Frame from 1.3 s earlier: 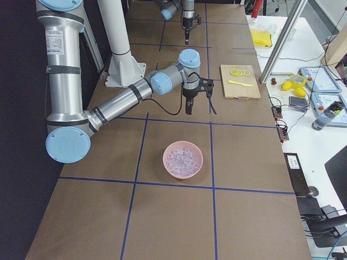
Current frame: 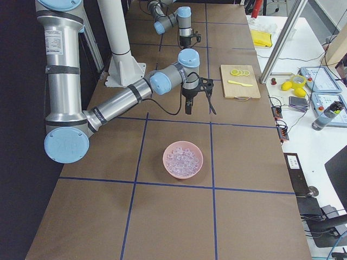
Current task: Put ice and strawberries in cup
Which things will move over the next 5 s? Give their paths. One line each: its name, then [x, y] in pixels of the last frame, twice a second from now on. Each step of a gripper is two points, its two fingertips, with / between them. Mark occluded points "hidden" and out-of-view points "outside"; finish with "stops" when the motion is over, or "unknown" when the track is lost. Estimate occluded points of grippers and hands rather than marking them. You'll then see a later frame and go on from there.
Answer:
right gripper: [188, 114]/[189, 109] [189, 118]/[190, 112] [190, 121]/[190, 115] [193, 132]/[193, 126] [197, 150]/[197, 144] [202, 169]/[201, 163] [199, 174]/[198, 167] [196, 176]/[196, 169] stops

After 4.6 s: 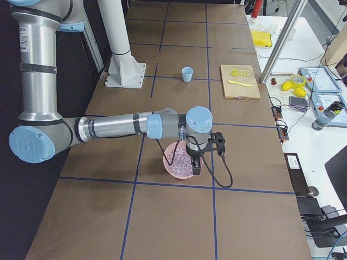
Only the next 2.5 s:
right gripper: [197, 175]/[196, 168] [196, 176]/[195, 169] [195, 177]/[195, 169] [194, 177]/[194, 170] [193, 179]/[192, 172] [191, 181]/[191, 174]

